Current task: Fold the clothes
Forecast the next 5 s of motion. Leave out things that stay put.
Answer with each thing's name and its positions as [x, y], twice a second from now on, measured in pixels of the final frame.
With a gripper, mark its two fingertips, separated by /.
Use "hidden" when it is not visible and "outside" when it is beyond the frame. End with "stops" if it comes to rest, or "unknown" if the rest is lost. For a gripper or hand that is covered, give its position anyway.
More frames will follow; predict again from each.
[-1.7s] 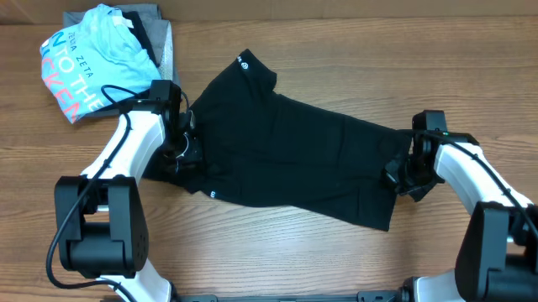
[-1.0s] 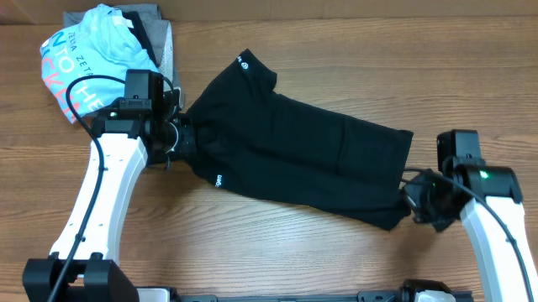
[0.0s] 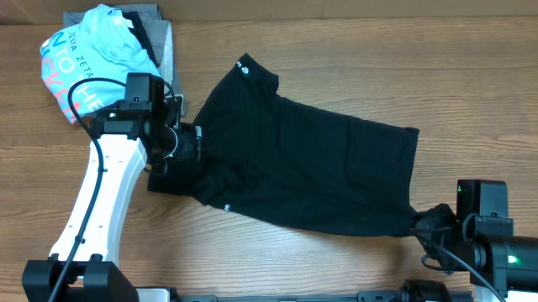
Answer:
robot's left gripper: [177, 154]/[203, 149] [211, 158]/[236, 163] [216, 153]/[232, 154] [207, 167]/[238, 157] [225, 187]/[250, 170] [226, 181]/[245, 165] [234, 171]/[234, 171] [223, 170]/[223, 170] [222, 142]/[222, 142] [222, 125]/[225, 123] [201, 145]/[232, 134]
robot's right gripper: [420, 233]/[420, 233] [420, 227]/[420, 227] [420, 226]/[420, 226] [420, 223]/[420, 223] [420, 223]/[420, 224] [420, 223]/[420, 224] [420, 224]/[420, 224] [421, 219]/[421, 219] [424, 212]/[424, 212] [414, 219]/[414, 219] [401, 193]/[426, 230]

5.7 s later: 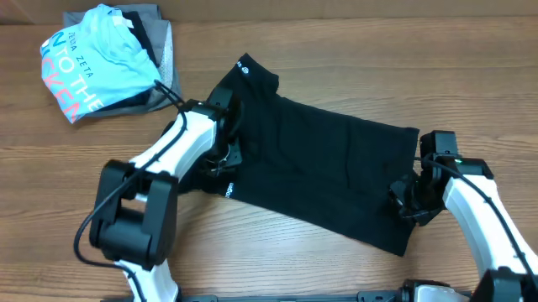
black T-shirt: [291, 159] [285, 161] [282, 163] [280, 164] stops
robot's left gripper: [219, 172]/[228, 170] [196, 177]/[202, 174] [180, 186]/[188, 182] [173, 198]/[179, 194] [175, 148]/[209, 128] [222, 99]/[256, 88] [239, 85]/[269, 81] [237, 92]/[266, 92] [248, 88]/[256, 88] [250, 91]/[252, 91] [250, 94]/[251, 94]
robot's right gripper: [391, 202]/[399, 212] [383, 208]/[391, 217] [385, 209]/[391, 216] [416, 183]/[421, 192] [412, 124]/[433, 151] [387, 129]/[412, 153] [387, 133]/[413, 157] [387, 134]/[414, 158] [394, 135]/[418, 155] [389, 125]/[409, 142] [388, 125]/[407, 140]

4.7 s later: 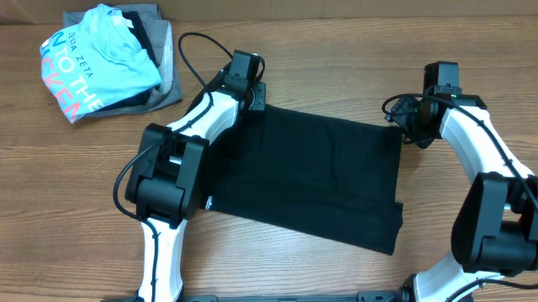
black T-shirt: [277, 165] [277, 165] [277, 165] [277, 166] [275, 174] [272, 182] [270, 186] stops
robot's left gripper: [250, 93]/[251, 93] [250, 94]/[251, 94] [250, 94]/[251, 94] [249, 78]/[249, 78] [241, 102]/[241, 102] [227, 131]/[227, 131] [207, 154]/[207, 154] [194, 164]/[211, 164] [204, 145]/[238, 146] [218, 142]/[249, 147] [220, 151]/[247, 157]
robot's right gripper: [391, 118]/[411, 134] [387, 127]/[406, 140] [397, 135]/[398, 135] [407, 144]/[407, 144] [418, 155]/[418, 155] [404, 183]/[404, 183] [393, 207]/[393, 207] [386, 210]/[399, 219] [374, 201]/[409, 221] [372, 194]/[406, 215] [372, 194]/[406, 214]

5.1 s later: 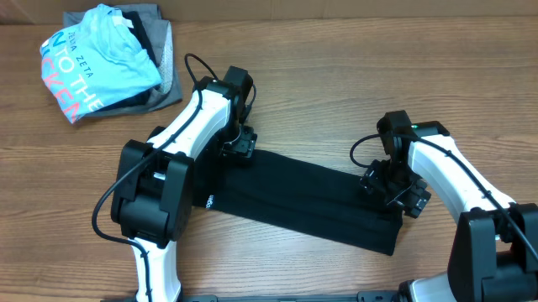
robot's left gripper: [219, 151]/[246, 157] [212, 153]/[231, 158] [206, 156]/[219, 157] [177, 162]/[193, 162] [152, 169]/[160, 168] [185, 131]/[185, 131] [214, 154]/[214, 154] [177, 159]/[177, 159] [165, 151]/[165, 151] [211, 158]/[211, 158] [206, 182]/[206, 182]
robot's right gripper: [372, 194]/[406, 214] [372, 194]/[406, 214] [372, 193]/[406, 214] [372, 193]/[406, 213] [372, 193]/[406, 213] [371, 190]/[405, 211] [371, 190]/[405, 211] [371, 191]/[405, 211] [375, 194]/[394, 205] [362, 201]/[367, 204] [362, 214]/[366, 217]

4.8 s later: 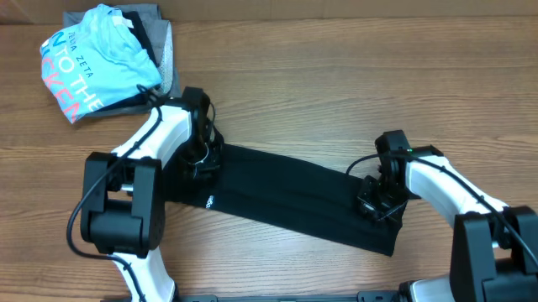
black T-shirt: [266, 186] [260, 187] [250, 188] [249, 188] [249, 188] [247, 187] [257, 184] [270, 184] [257, 183] [245, 182] [244, 182]
robot's left gripper: [209, 181]/[210, 181] [185, 181]/[185, 181] [166, 169]/[167, 169] [138, 161]/[176, 142] stops
robot's right gripper: [361, 214]/[366, 217] [367, 213]/[369, 215] [391, 183]/[396, 187] [390, 175]/[423, 202] [361, 201]/[390, 228] [358, 211]/[364, 218] [376, 208]/[376, 209] [397, 184]/[398, 185] [326, 181]/[328, 181] [294, 187]/[298, 188] [283, 185]/[293, 188]

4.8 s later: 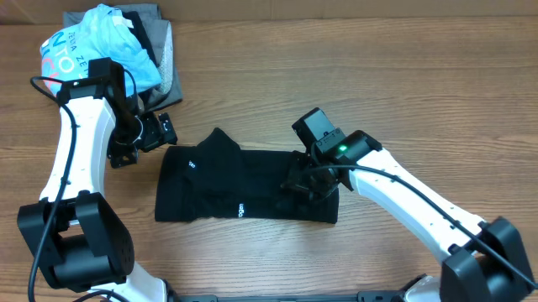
robot's left gripper: [138, 161]/[176, 142] [138, 162]/[176, 143] [138, 162]/[176, 143] [138, 162]/[176, 143] [138, 163]/[176, 144] [138, 163]/[176, 144] [138, 163]/[175, 145] [138, 163]/[175, 145] [138, 163]/[175, 145] [138, 158]/[176, 141] [154, 169]/[189, 154]
robot's right gripper: [289, 184]/[296, 186] [267, 188]/[303, 197] [281, 171]/[304, 177] [275, 194]/[299, 199] [269, 201]/[275, 202] [246, 210]/[255, 212] [274, 178]/[298, 179] [286, 198]/[286, 198] [259, 208]/[260, 208] [279, 179]/[303, 183] [318, 153]/[358, 167]

